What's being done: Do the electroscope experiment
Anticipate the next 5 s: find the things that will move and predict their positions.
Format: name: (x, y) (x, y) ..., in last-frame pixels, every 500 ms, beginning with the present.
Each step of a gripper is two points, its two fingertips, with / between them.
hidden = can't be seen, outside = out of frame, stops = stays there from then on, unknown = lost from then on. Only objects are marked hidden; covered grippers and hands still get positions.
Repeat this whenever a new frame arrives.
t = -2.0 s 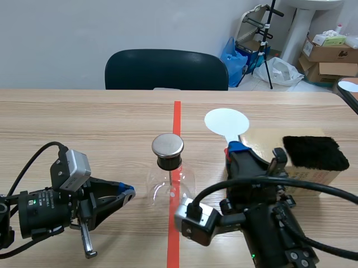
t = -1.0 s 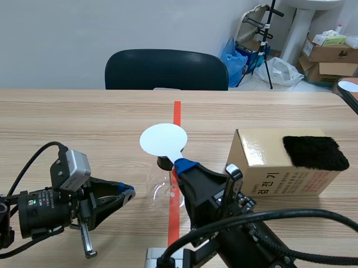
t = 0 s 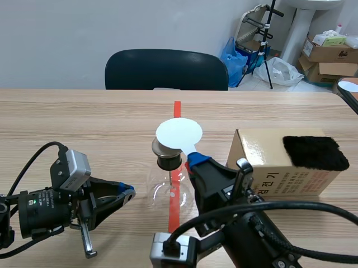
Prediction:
white plastic paddle with red tape: (182, 141) (234, 128) (244, 128) (252, 128) (252, 128) (252, 128) (252, 128) (252, 128) (252, 128) (251, 128) (256, 129)
robot's right gripper: (193, 164)/(193, 164) (236, 152)/(236, 151) (254, 150)/(254, 149) stops

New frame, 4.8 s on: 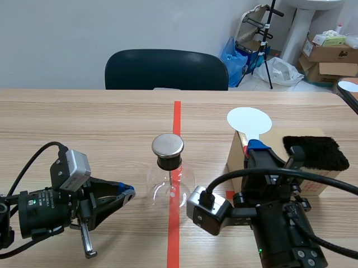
white plastic paddle with red tape: (250, 128) (264, 130) (275, 135) (273, 146) (271, 157) (271, 160) (266, 159) stops
robot's left gripper: (135, 193)/(135, 193) (135, 193)/(135, 193) (93, 199)/(93, 199) (45, 228)/(45, 228) (41, 188)/outside (41, 189)/outside (41, 189)/outside (41, 189)/outside (41, 189)/outside (36, 177)/outside (35, 174)/(35, 265)
robot's right gripper: (251, 150)/(252, 149) (268, 149)/(268, 149) (287, 157)/(287, 156) (287, 180)/(288, 179) (280, 182)/(281, 182) (278, 180)/(278, 180) (273, 180)/(273, 179) (268, 194)/(287, 161) (268, 196)/(289, 158) stops

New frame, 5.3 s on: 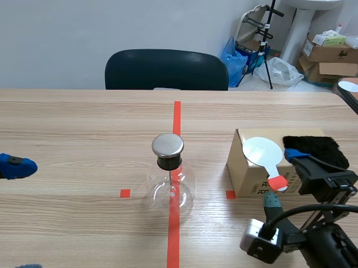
robot's left gripper: (35, 174)/(35, 265) (35, 174)/(35, 265) (35, 174)/(35, 265) (35, 174)/(35, 265) (35, 174)/(35, 265) (35, 174)/(35, 265) (35, 174)/(35, 265) (35, 174)/(35, 265) (26, 151)/(62, 201) (22, 110)/(77, 149) (22, 113)/(76, 153)
robot's right gripper: (268, 196)/(289, 159) (268, 196)/(289, 159) (268, 196)/(289, 159) (268, 196)/(289, 159) (268, 196)/(289, 159) (268, 196)/(289, 159) (268, 196)/(289, 159) (283, 224)/(315, 183) (287, 212)/(350, 154) (284, 162)/(337, 109) (282, 130)/(340, 92)

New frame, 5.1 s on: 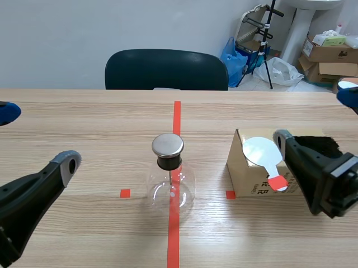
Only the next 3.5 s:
robot's right gripper: (281, 139)/(337, 103) (281, 156)/(334, 121) stops

